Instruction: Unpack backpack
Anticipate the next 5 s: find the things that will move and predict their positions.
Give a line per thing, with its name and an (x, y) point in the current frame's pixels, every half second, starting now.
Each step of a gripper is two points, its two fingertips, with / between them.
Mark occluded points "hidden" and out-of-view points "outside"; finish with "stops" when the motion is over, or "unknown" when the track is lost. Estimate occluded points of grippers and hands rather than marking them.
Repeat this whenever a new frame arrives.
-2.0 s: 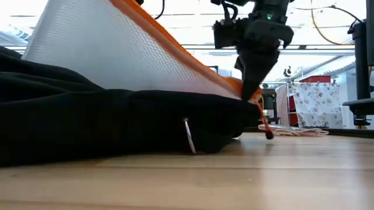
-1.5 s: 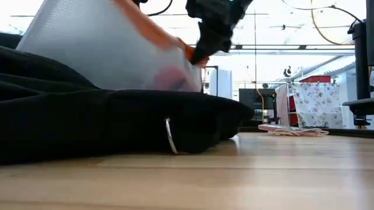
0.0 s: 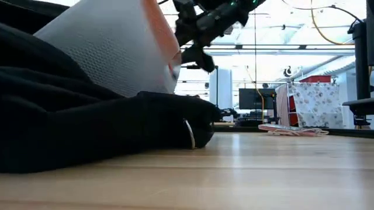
white mesh pouch with orange zipper: (105, 58) (112, 63) (118, 69) (118, 70) (85, 62) (85, 56) (84, 53) (76, 49) stops
black backpack: (85, 101) (85, 101) (85, 101) (85, 101) (71, 94) (69, 94) (70, 95) (71, 99) stops
right gripper: (159, 54)/(168, 65) (179, 49)/(189, 62) (198, 45)/(209, 58) (200, 82)/(213, 93) (129, 67)/(139, 82) (119, 54)/(125, 66) (115, 57)/(118, 64) (110, 58)/(112, 62) (110, 59)/(113, 63) (112, 59)/(115, 63) (117, 51)/(122, 62)

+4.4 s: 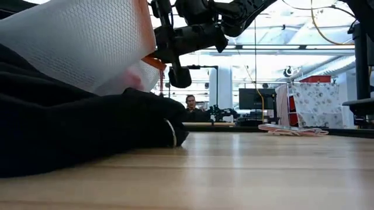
white mesh pouch with orange zipper: (76, 49) (77, 50) (80, 57) (87, 77) (87, 78) (88, 83) (90, 89) (88, 86) (81, 72) (77, 70) (75, 68)
left gripper: outside outside outside outside outside outside (73, 78)/(91, 75) (82, 85)/(90, 82) (73, 58)/(77, 56) (62, 56)/(66, 54) (59, 56)/(63, 54)
right gripper: (112, 59)/(115, 63) (112, 56)/(116, 64) (144, 31)/(151, 49) (196, 10)/(205, 30) (214, 1)/(223, 22) (213, 3)/(225, 23) (215, 3)/(228, 23) (205, 3)/(218, 26) (159, 15)/(172, 38) (125, 49)/(135, 66) (133, 93)/(142, 104)

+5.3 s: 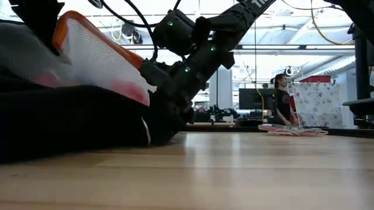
white mesh pouch with orange zipper: (74, 68) (83, 65) (84, 67) (79, 69) (70, 71) (69, 73) (75, 69) (82, 68) (80, 70) (79, 72) (77, 71)
black backpack: (67, 102) (79, 104) (81, 104) (78, 104) (78, 104) (78, 103) (82, 101) (86, 99) (86, 101) stops
left gripper: (57, 56)/(61, 54) (58, 56)/(62, 55) (58, 55)/(62, 54) (55, 55)/(58, 53) (55, 55)/(58, 53) (51, 54)/(55, 52) (44, 52)/(48, 50) (38, 50)/(42, 48) (37, 50)/(41, 49) (38, 51)/(42, 49) (48, 50)/(51, 48)
right gripper: (137, 120)/(146, 127) (161, 110)/(167, 112) (119, 78)/(124, 80) (123, 90)/(128, 93) (116, 105)/(122, 110) (124, 104)/(129, 107) (138, 94)/(143, 97) outside outside (75, 37)/(86, 50) (58, 29)/(68, 42)

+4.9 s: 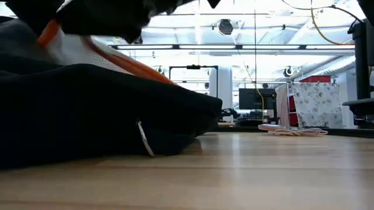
white mesh pouch with orange zipper: (79, 71) (71, 71) (63, 75) (65, 73) hidden hidden hidden hidden hidden hidden hidden
black backpack: (85, 102) (84, 103) (82, 105) (84, 96) (99, 79) (112, 73) (115, 71) (118, 72) (120, 71) (122, 69) (128, 68)
left gripper: (47, 50)/(50, 48) (53, 50)/(56, 48) (57, 53)/(61, 51) (41, 52)/(44, 50) outside outside outside outside outside outside outside
right gripper: (54, 17)/(63, 32) (73, 77)/(87, 85) (96, 107)/(103, 111) (116, 75)/(121, 77) (150, 25)/(155, 27) outside outside outside outside outside outside

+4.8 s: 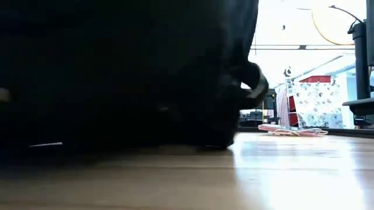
black backpack: (122, 67) (137, 69) (151, 73) (162, 82) (173, 92) (181, 100) (181, 103) (178, 108) (176, 105) (178, 99) (176, 102)

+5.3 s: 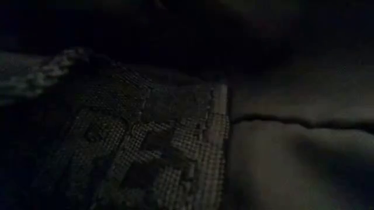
black backpack: (172, 108) (172, 108) (170, 108) (166, 108) (158, 108) (165, 89) (172, 96) (172, 100) (172, 104) stops

